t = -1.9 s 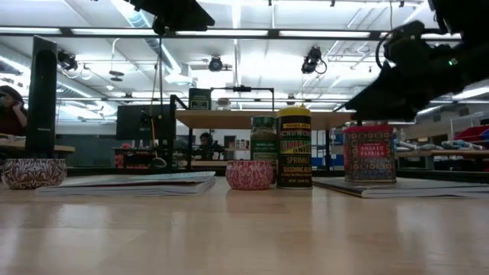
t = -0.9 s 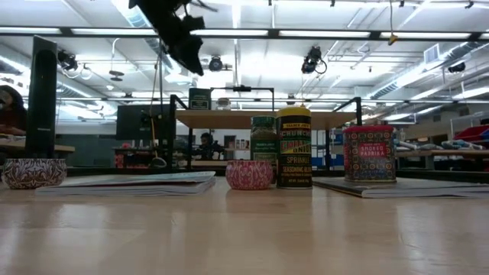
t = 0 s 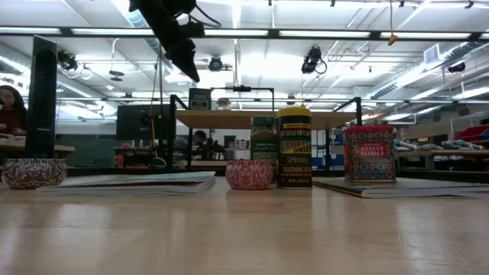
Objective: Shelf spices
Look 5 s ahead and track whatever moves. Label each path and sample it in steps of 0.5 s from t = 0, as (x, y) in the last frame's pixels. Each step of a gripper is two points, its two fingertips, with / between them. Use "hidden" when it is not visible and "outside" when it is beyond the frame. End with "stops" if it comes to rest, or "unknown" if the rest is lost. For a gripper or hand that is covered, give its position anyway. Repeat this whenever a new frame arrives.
green black pepper tin: (200, 102) (200, 102) (200, 102) (198, 78) (186, 44) (180, 96) (170, 125) (160, 153) stops
robot's left gripper: (195, 80)/(198, 82) (195, 98)/(198, 100) (195, 106)/(196, 107) (193, 85)/(194, 85) (180, 50)/(178, 45) (174, 105)/(171, 101) (148, 149)/(144, 148) (157, 148)/(152, 146) (175, 112)/(173, 102) (200, 34)/(208, 23) (164, 23)/(174, 12)
robot's right gripper: outside outside outside outside outside outside outside outside outside outside outside/(285, 4)

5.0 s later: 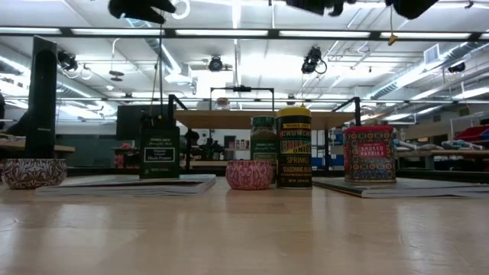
robot's left gripper: (164, 23)/(174, 12) (147, 41)/(157, 26) (149, 38)/(158, 22) (149, 38)/(158, 22) (149, 37)/(158, 21) stops
robot's right gripper: outside/(285, 4) (251, 42)/(263, 49) (221, 84)/(234, 93) (215, 101)/(228, 108) (216, 99)/(230, 107) (216, 98)/(228, 106) (216, 99)/(228, 106) (217, 99)/(227, 106) (215, 99)/(227, 107) (215, 101)/(226, 108) (218, 103)/(223, 106)

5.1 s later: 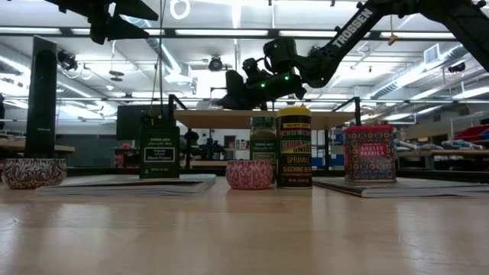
robot's right gripper: (218, 103)/(222, 106) (211, 100)/(217, 104) (210, 90)/(223, 98) (210, 93)/(223, 102) (212, 94)/(224, 103) (208, 57)/(219, 66) (214, 81)/(224, 89) (207, 99)/(217, 105) (208, 100)/(217, 107) (207, 100)/(215, 105) (210, 103)/(215, 107)

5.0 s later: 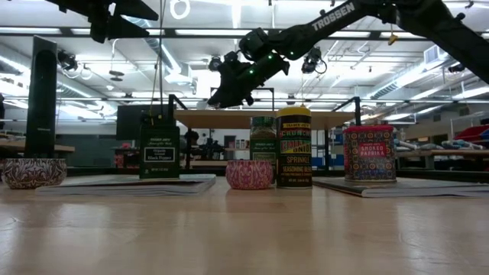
small glass spice jar: (214, 106) (206, 105) (196, 103) (202, 61) (191, 57) (157, 101) (134, 140) (129, 152) (126, 159) stops
robot's right gripper: (210, 103)/(215, 107) (204, 101)/(208, 105) (193, 94)/(198, 97) (196, 53)/(201, 57) (208, 0)/(206, 13) (155, 103)/(158, 112) (132, 114)/(141, 123) (136, 31)/(147, 50) outside outside outside/(333, 7)

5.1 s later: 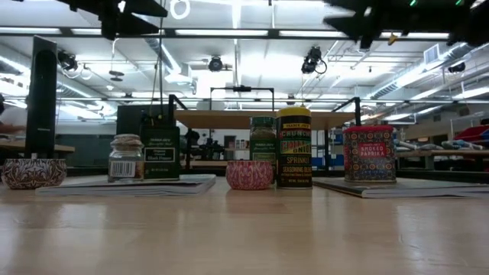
small glass spice jar: (126, 159) (126, 159) (126, 159) (126, 159) (126, 159) (126, 159) (126, 159) (126, 159) (126, 159) (126, 159) (135, 149)
robot's left gripper: (160, 30)/(168, 15) (163, 37)/(172, 24) (128, 34)/(134, 18) (130, 46)/(132, 32) (132, 57)/(132, 42) (135, 84)/(136, 70) (135, 91)/(137, 78) (138, 92)/(137, 79) (159, 89)/(155, 73) (138, 117)/(120, 100) (130, 155)/(113, 157)
robot's right gripper: (322, 2)/(322, 21) (299, 34)/(297, 51) (334, 18)/(331, 35) (369, 20)/(365, 36) (395, 19)/(388, 37) stops

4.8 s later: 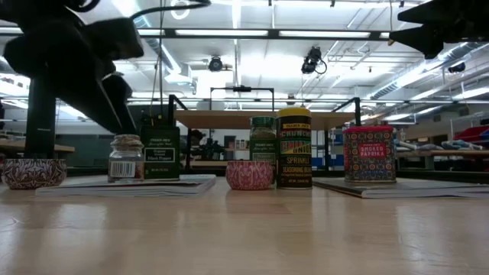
small glass spice jar: (126, 159) (149, 133) (171, 107) (192, 79) (202, 56) (206, 83) (207, 98) (208, 103) stops
robot's left gripper: (133, 138)/(116, 133) (135, 159)/(119, 160) (136, 153)/(129, 152) (200, 66)/(208, 60) (194, 61)/(205, 56) (203, 92)/(214, 91) (202, 98)/(214, 97) (202, 110)/(214, 110) (205, 111)/(217, 110) (200, 110)/(216, 111) (199, 106)/(215, 107)

